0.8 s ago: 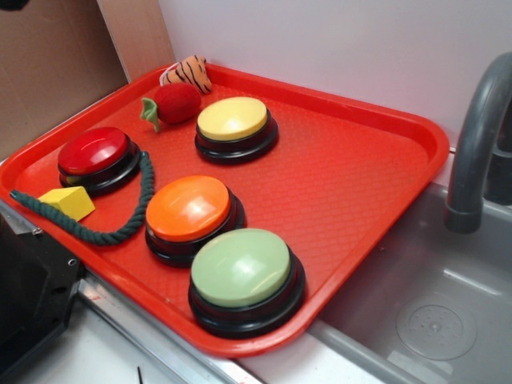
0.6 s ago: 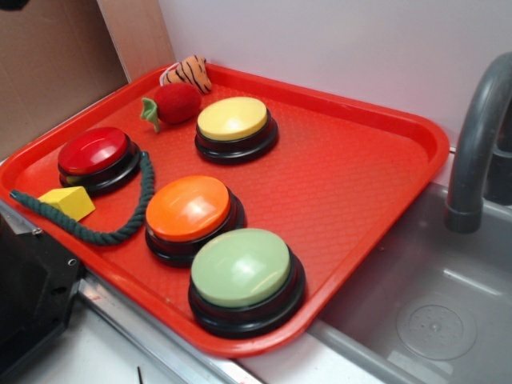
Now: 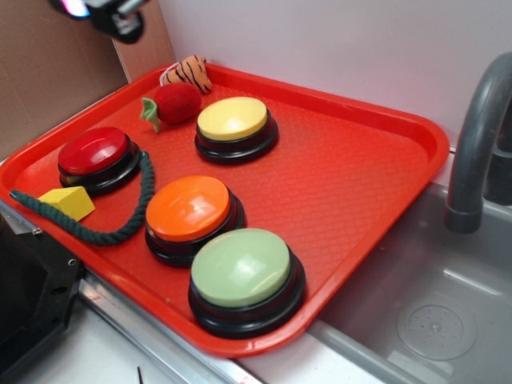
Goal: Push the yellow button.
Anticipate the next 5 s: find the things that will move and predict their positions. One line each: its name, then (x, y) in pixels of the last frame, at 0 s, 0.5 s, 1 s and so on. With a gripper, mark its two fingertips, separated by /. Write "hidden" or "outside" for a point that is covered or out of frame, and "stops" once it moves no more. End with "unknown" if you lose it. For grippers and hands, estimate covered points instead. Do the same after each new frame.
robot's right gripper: (92, 21)/(133, 38) (217, 75)/(252, 95) (214, 116)/(241, 144) (209, 113)/(236, 139) (205, 107)/(233, 134) (170, 71)/(201, 97) (168, 66)/(200, 91) (163, 64)/(196, 89) (155, 63)/(188, 88) (152, 57)/(184, 81) (151, 52)/(184, 76)

